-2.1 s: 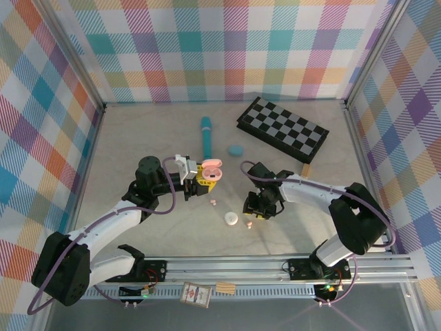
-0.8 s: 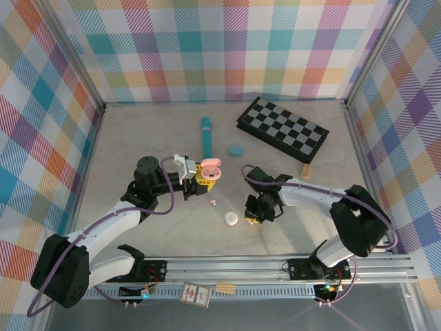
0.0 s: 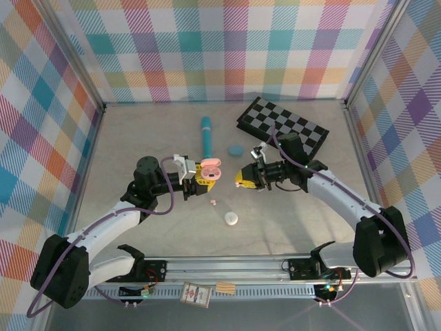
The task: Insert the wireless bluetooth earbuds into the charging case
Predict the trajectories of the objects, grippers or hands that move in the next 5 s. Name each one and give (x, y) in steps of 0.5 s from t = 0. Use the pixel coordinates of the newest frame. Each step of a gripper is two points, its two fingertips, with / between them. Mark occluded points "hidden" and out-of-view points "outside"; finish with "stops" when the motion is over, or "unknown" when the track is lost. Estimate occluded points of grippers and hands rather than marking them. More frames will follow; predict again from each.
pink earbud: (237, 185) (234, 181) (226, 179) (218, 177) (215, 176) stops
robot's right gripper: (236, 180)/(237, 182) (234, 176)/(234, 177) (232, 170)/(232, 171) (222, 173)/(223, 173) (219, 173)/(221, 172) (216, 174)/(218, 172) (215, 172)/(218, 170) stops

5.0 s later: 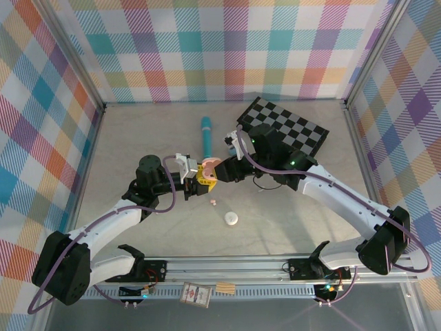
pink charging case: (212, 169) (212, 169) (212, 170) (212, 170) (212, 170) (211, 169) (207, 163) (197, 157) stops
pink earbud: (214, 173) (214, 173) (215, 174) (215, 174) (215, 174) (214, 173) (211, 166) (202, 159) stops
robot's left gripper: (214, 173)/(216, 181) (215, 174)/(216, 182) (215, 174)/(216, 182) (215, 174)/(216, 182) (215, 174)/(216, 182) (215, 174)/(216, 182) (209, 166)/(211, 174) (200, 160)/(203, 167) stops
robot's right gripper: (214, 171)/(219, 168) (216, 170)/(222, 167) (218, 169)/(223, 166) (215, 172)/(219, 169) (214, 173)/(220, 170) (223, 173)/(230, 168) (240, 173)/(251, 173) (219, 188)/(229, 189) (203, 194)/(212, 193) (205, 200)/(213, 199) (207, 204)/(213, 203)

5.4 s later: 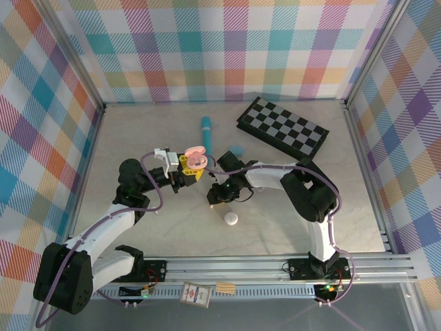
pink charging case: (196, 157) (195, 156) (198, 155) (204, 156) (209, 156) (210, 156) (210, 156) (210, 156) (211, 162) stops
pink earbud: (201, 160) (200, 159) hidden hidden hidden hidden hidden (214, 158) (215, 162) (216, 165) hidden
pink earbud: (212, 205) (221, 194) hidden hidden hidden hidden hidden (209, 161) (209, 165) (209, 168) hidden
robot's left gripper: (199, 160)/(202, 168) (199, 160)/(202, 168) (197, 154)/(201, 161) (208, 160)/(212, 167) (211, 160)/(215, 167) (211, 161)/(216, 168) (211, 161)/(216, 168) (211, 159)/(216, 167) (213, 165)/(217, 172) (213, 165)/(217, 172) (213, 158)/(217, 166)
robot's right gripper: (209, 204)/(213, 203) (215, 199)/(218, 199) (229, 170)/(232, 169) (218, 155)/(221, 154) (210, 161)/(213, 160) (207, 160)/(210, 158) (205, 161)/(210, 159) (213, 165)/(220, 162) (213, 140)/(224, 138) (215, 157)/(229, 153) (215, 158)/(223, 163)

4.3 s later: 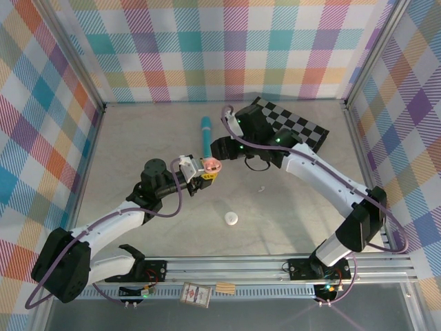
pink charging case: (212, 165) (212, 163) (212, 159) (218, 159) (237, 162) (241, 168) stops
robot's left gripper: (213, 165)/(216, 173) (213, 161)/(217, 169) (215, 158)/(218, 166) (210, 153)/(222, 177) (212, 171)/(224, 194) (210, 173)/(222, 195) (187, 163)/(207, 173) (152, 180)/(175, 173) (149, 206)/(159, 202) (154, 208)/(159, 206) (159, 205)/(162, 204)
robot's right gripper: (212, 151)/(223, 148) (218, 153)/(230, 156) (212, 156)/(216, 160) (222, 153)/(225, 156) (237, 163)/(241, 165) (236, 162)/(245, 167) (237, 175)/(255, 173) (226, 206)/(244, 197) stops

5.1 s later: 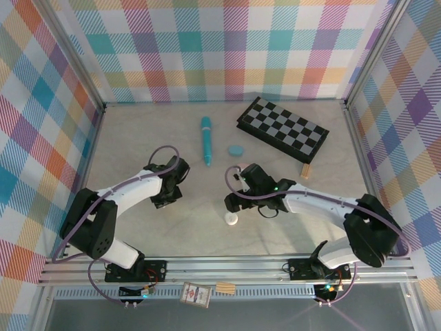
white earbud: (164, 205) (195, 195) (213, 188) (213, 188) (213, 188) (213, 188) hidden (213, 188) hidden hidden hidden
white charging case: (231, 219) (231, 219) (231, 219) (231, 219) hidden (229, 205) (229, 198) (229, 195) (229, 194) (228, 193) (225, 186)
robot's left gripper: (164, 201)/(167, 200) (200, 189)/(203, 188) (208, 187)/(219, 185) (173, 174)/(187, 166) (160, 180)/(174, 171) (166, 187)/(188, 176) (210, 198)/(222, 192) (211, 195)/(222, 189) (218, 193)/(225, 189) (224, 197)/(227, 195) (223, 187)/(224, 188)
robot's right gripper: (229, 202)/(247, 196) (251, 197)/(270, 196) (247, 205)/(265, 201) (227, 220)/(243, 206) (228, 223)/(237, 213) (228, 214)/(235, 205) (226, 203)/(230, 191) (228, 202)/(232, 191) (226, 204)/(230, 193) (224, 203)/(228, 191) (233, 200)/(241, 178)

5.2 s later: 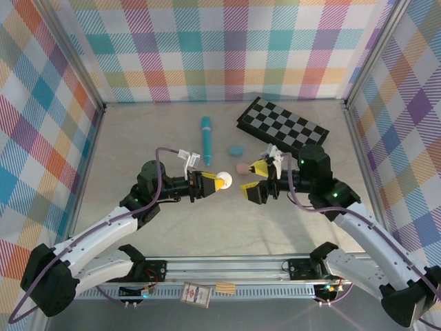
robot's left gripper: (222, 181)/(223, 182) (226, 176)/(226, 179) (228, 178)/(228, 182) (228, 177)/(227, 186) (228, 177)/(228, 183) (227, 176)/(227, 192) (229, 179)/(229, 188) (228, 182)/(228, 184) (229, 184)/(229, 188) (224, 188)/(225, 192) (225, 189)/(226, 193)
robot's right gripper: (240, 188)/(248, 170) (234, 181)/(235, 172) (229, 178)/(229, 175) (229, 177)/(229, 173) (227, 177)/(228, 174) (227, 178)/(228, 174) (226, 178)/(226, 175) (225, 179)/(225, 176) (223, 169)/(229, 157) (245, 148)/(257, 144) (263, 174)/(270, 178)

